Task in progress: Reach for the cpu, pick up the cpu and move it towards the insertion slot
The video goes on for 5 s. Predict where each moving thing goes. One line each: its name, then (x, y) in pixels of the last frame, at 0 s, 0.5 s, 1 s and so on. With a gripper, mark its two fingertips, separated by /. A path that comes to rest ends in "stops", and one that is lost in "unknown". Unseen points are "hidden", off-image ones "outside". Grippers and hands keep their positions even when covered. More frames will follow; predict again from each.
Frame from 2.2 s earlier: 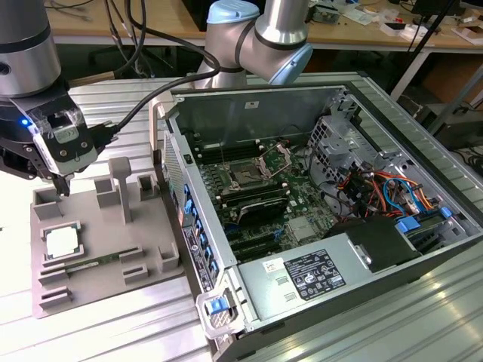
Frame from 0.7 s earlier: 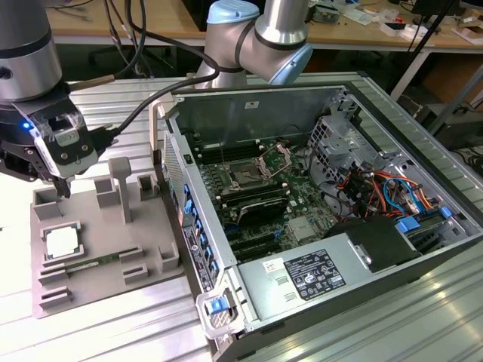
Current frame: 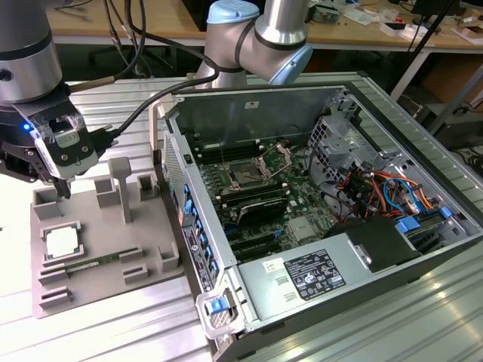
black robot gripper: (60, 198)/(68, 198) (58, 199)/(66, 200) (57, 200)/(65, 201) (57, 201)/(65, 202) (57, 202)/(64, 203) (56, 203)/(64, 204) (56, 204)/(64, 205) stops

